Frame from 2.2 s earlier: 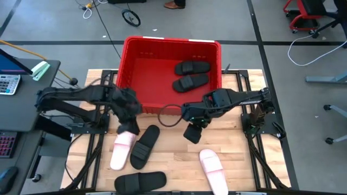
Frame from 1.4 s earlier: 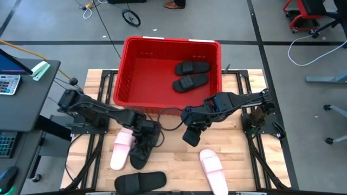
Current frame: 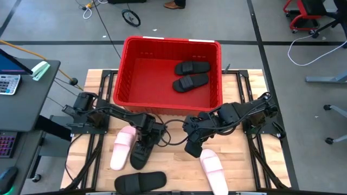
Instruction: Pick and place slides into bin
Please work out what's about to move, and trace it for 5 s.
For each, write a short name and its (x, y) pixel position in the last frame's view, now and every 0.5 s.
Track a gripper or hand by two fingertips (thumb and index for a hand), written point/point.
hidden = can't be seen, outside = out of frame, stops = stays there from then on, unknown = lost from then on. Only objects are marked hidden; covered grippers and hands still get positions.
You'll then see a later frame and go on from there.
black slide sandal: (145, 147) (142, 151) (139, 154) (152, 138) (156, 88) (157, 73) (158, 58) (162, 56) (162, 62) (150, 49) (136, 30)
robot's left gripper: (145, 146)/(143, 153) (142, 154)/(141, 157) (140, 159)/(140, 159) (149, 145)/(149, 146) (160, 94)/(160, 94) (160, 59)/(160, 60) (163, 51)/(164, 51) (169, 52)/(169, 52) (171, 59)/(171, 59) (154, 52)/(155, 52) (139, 33)/(140, 33)
robot's right gripper: (188, 142)/(190, 136) (187, 141)/(189, 136) (185, 137)/(188, 132) (184, 142)/(187, 137) (186, 144)/(189, 139) (196, 110)/(200, 106) (199, 94)/(203, 89) (200, 88)/(204, 83) (214, 85)/(218, 80) (217, 82)/(221, 77) (217, 80)/(220, 75)

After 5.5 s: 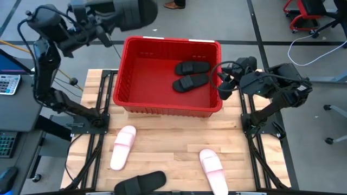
black slide sandal: (123, 12) (137, 28) (151, 44) (161, 61) (156, 74) (158, 78) (161, 83) stops
robot's left gripper: (120, 15)/(121, 15) (126, 29)/(126, 29) (156, 29)/(156, 29) (170, 60)/(170, 60) (164, 75)/(164, 75) (164, 75)/(168, 76) (162, 69)/(169, 70) (155, 52)/(159, 54) (99, 49)/(101, 52) (110, 52)/(112, 56) (135, 54)/(136, 57)
robot's right gripper: (217, 73)/(221, 69) (218, 70)/(222, 67) (218, 70)/(222, 66) (217, 72)/(221, 68) (217, 73)/(222, 69) (216, 77)/(220, 73) (216, 78)/(220, 74) (216, 78)/(220, 73) (215, 77)/(219, 72) (216, 74)/(220, 69) (213, 79)/(217, 75)

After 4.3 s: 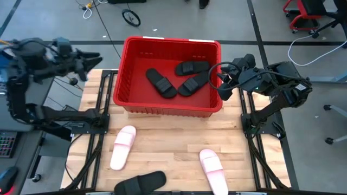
robot's left gripper: (102, 55)/(104, 58) (130, 54)/(131, 58) (140, 55)/(141, 58) (141, 58)/(142, 60) (142, 60)/(143, 62) (142, 60)/(143, 62) (142, 64)/(144, 66) (143, 66)/(144, 68) (143, 66)/(144, 68) (127, 118)/(124, 119) (121, 145)/(117, 149)
robot's right gripper: (216, 74)/(220, 69) (215, 74)/(219, 70) (205, 94)/(207, 89) (179, 125)/(180, 120) (160, 158)/(162, 155) (145, 179)/(148, 177) (155, 181)/(159, 179) (196, 182)/(200, 181) (197, 187)/(201, 186) (193, 182)/(197, 180) (187, 174)/(191, 172)

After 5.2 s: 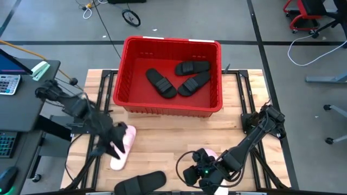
black slide sandal: (140, 184) (140, 184) (140, 184) (140, 183) (139, 183) (139, 181) (140, 141) (140, 78) (143, 54) (147, 56) (152, 58)
robot's left gripper: (124, 153)/(120, 159) (137, 177)/(131, 183) (142, 189)/(135, 194) (140, 185)/(134, 190) (136, 186)/(130, 190) (134, 187)/(134, 188) (143, 186)/(142, 186) (155, 99)/(155, 99) (155, 45)/(155, 45) (164, 50)/(164, 50) (157, 58)/(158, 57)
robot's right gripper: (186, 172)/(190, 170) (184, 170)/(188, 168) (184, 170)/(188, 168) (184, 170)/(188, 168) (184, 170)/(188, 168) (184, 170)/(188, 168) (185, 172)/(189, 170) (193, 171)/(196, 167) (185, 151)/(188, 148) (188, 119)/(192, 116) (196, 95)/(199, 92)

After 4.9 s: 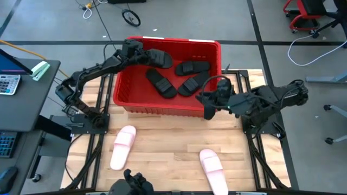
black slide sandal: (151, 57) (157, 59) (157, 61) (158, 62) (160, 63) (162, 64) stops
human hand: outside (153, 183)/(141, 183) (153, 181)/(140, 181) (151, 182)/(138, 182) (149, 184)/(136, 184) (146, 186)/(133, 186) outside outside outside outside outside
robot's left gripper: (157, 56)/(157, 56) (162, 56)/(163, 55) (160, 57)/(161, 56) (161, 55)/(165, 53) (158, 57)/(161, 53) (163, 56)/(165, 53) (160, 77)/(163, 77) (156, 79)/(161, 80) (160, 84)/(164, 85) (163, 85)/(164, 85) (163, 78)/(163, 78)
robot's right gripper: (196, 97)/(199, 94) (197, 95)/(199, 92) (197, 98)/(200, 94) (197, 98)/(200, 94) (198, 101)/(200, 98) (198, 105)/(200, 102) (198, 105)/(200, 102) (198, 105)/(200, 102) (198, 105)/(200, 102) (198, 105)/(200, 102) (199, 111)/(201, 106)

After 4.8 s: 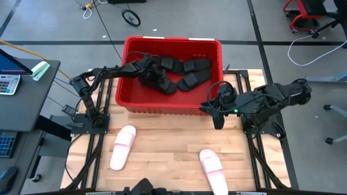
black slide sandal: (158, 83) (153, 77) (153, 77) (156, 78) stops
pink slide sandal: (214, 173) (214, 173) (214, 173) (214, 173) (214, 173) (214, 173) (214, 173) (214, 173) (212, 170) (209, 166) (206, 162)
robot's left gripper: (164, 80)/(164, 80) (161, 75)/(161, 75) (157, 73)/(163, 70) (157, 72)/(162, 69) (156, 71)/(160, 68) (173, 57)/(174, 57) (182, 93)/(182, 94) (182, 120)/(182, 123) (181, 135)/(181, 137) stops
robot's right gripper: (199, 108)/(201, 104) (199, 111)/(201, 106) (199, 110)/(201, 106) (199, 110)/(201, 106) (199, 110)/(201, 106) (203, 123)/(204, 118) (220, 142)/(221, 136) (220, 180)/(221, 173) (218, 172)/(221, 163) (210, 163)/(211, 156) (207, 154)/(207, 154)

